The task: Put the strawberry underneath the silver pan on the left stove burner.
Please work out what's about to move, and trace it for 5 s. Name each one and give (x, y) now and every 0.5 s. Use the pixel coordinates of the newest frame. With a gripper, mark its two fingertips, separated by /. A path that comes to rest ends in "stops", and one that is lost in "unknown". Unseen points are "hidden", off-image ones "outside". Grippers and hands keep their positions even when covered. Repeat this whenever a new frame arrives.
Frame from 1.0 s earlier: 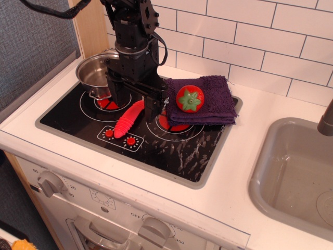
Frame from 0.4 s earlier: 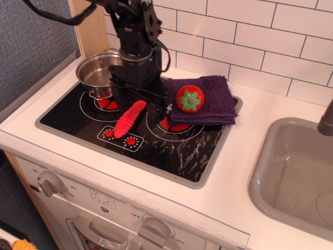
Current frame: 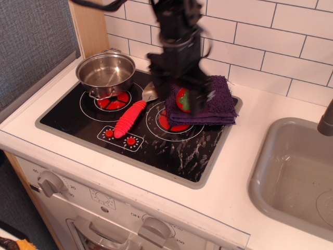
red toy strawberry: (190, 99) (190, 100) (191, 102) (186, 105) (186, 104) (186, 104) (168, 98) (123, 87) (71, 100) (67, 107) (65, 110)
black robot gripper: (162, 99)/(195, 114) (181, 93)/(210, 107) (184, 101)/(209, 113) (184, 94)/(203, 102) (176, 92)/(204, 103) (174, 99)/(201, 110) (155, 98)/(182, 109) (111, 86)/(139, 97) (58, 98)/(87, 108) (53, 106)/(82, 115) (49, 110)/(80, 118)

